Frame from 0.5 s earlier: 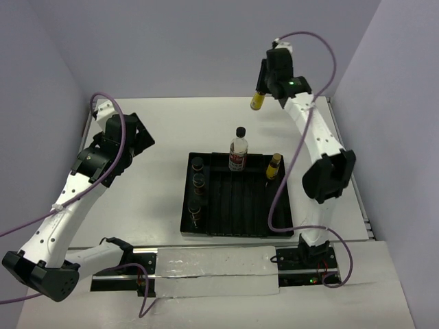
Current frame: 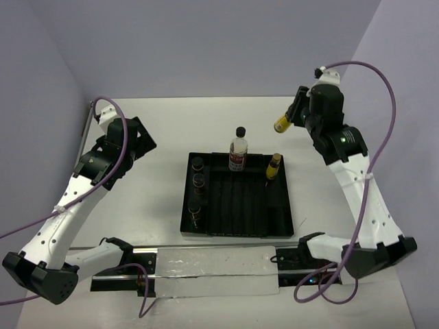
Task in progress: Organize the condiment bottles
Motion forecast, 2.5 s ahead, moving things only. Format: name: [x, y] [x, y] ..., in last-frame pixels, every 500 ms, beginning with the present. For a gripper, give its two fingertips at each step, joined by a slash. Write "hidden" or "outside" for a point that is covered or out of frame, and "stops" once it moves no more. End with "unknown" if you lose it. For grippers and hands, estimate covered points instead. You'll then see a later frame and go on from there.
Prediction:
small yellow-labeled bottle: [285, 121] [293, 151] [286, 190] [281, 195] [276, 188] [275, 188]
robot's right gripper: [291, 107]/[301, 109] [299, 142]/[308, 143] [288, 180]/[297, 180] [281, 183]/[290, 183] [274, 182]/[289, 182] [269, 183]/[292, 183]

